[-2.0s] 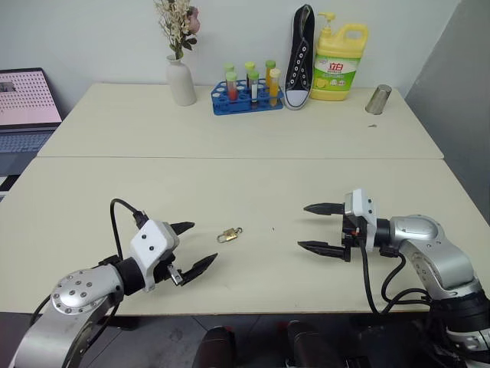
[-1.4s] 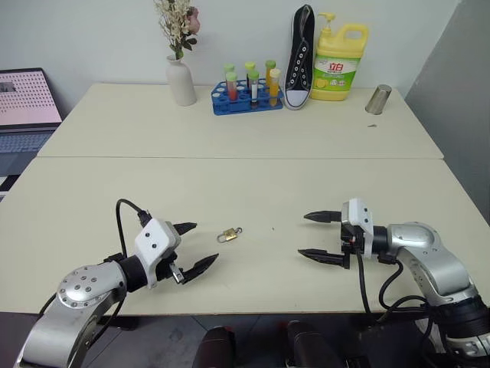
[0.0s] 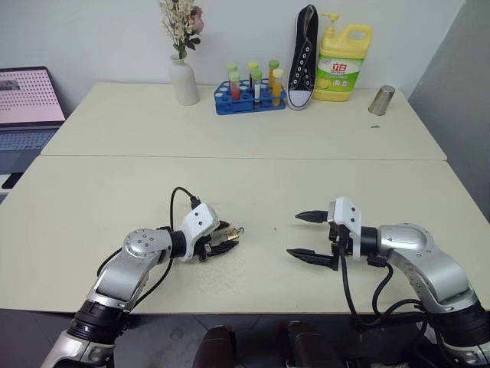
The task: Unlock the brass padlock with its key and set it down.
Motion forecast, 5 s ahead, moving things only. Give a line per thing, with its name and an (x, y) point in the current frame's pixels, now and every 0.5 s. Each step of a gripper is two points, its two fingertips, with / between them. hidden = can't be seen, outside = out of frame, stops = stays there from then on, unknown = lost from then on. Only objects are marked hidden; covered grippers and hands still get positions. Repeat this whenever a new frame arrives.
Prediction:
brass padlock: (229, 235) (241, 228) (257, 220) (266, 214) (264, 213) (264, 214) (265, 216) (266, 219) (265, 219) (265, 215) hidden
small silver key: (240, 231) (253, 226) (269, 220) (278, 215) (277, 213) (276, 214) (277, 216) (276, 219) (276, 219) (277, 215) hidden
left gripper: (230, 225)/(239, 242) (247, 222)/(250, 234) (265, 213)/(264, 226) (274, 207)/(271, 220) (272, 206)/(269, 219) (272, 206)/(269, 219) (273, 208)/(270, 220) (273, 211)/(269, 222) (272, 211)/(269, 222) (272, 207)/(269, 220) (273, 206)/(269, 220)
right gripper: (295, 216)/(286, 250) (295, 212)/(285, 243) (295, 204)/(284, 233) (290, 200)/(280, 224) (280, 204)/(273, 221) (275, 212)/(274, 215) (276, 214)/(275, 217) (275, 218)/(275, 220) (277, 216)/(276, 222) (286, 205)/(280, 224) (272, 209)/(269, 220)

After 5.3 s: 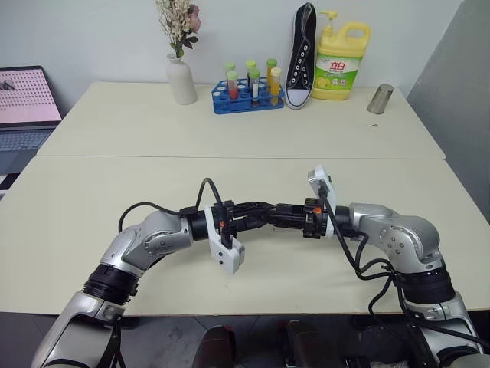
left gripper: (273, 206)/(269, 220) (274, 204)/(271, 224) (274, 202)/(274, 230) (259, 185)/(259, 199) (259, 182)/(258, 185) (268, 195)/(268, 198) (270, 198)/(270, 202) (270, 196)/(270, 199) (270, 193)/(270, 197) (264, 186)/(263, 189) (239, 216)/(242, 244)
right gripper: (263, 211)/(263, 217) (266, 207)/(265, 213) (270, 203)/(268, 209) (275, 199)/(273, 205) (276, 197)/(274, 204) (275, 197)/(273, 204) (275, 197)/(273, 204) (276, 198)/(274, 205) (276, 199)/(274, 205) (276, 199)/(274, 207) (278, 212)/(277, 219)

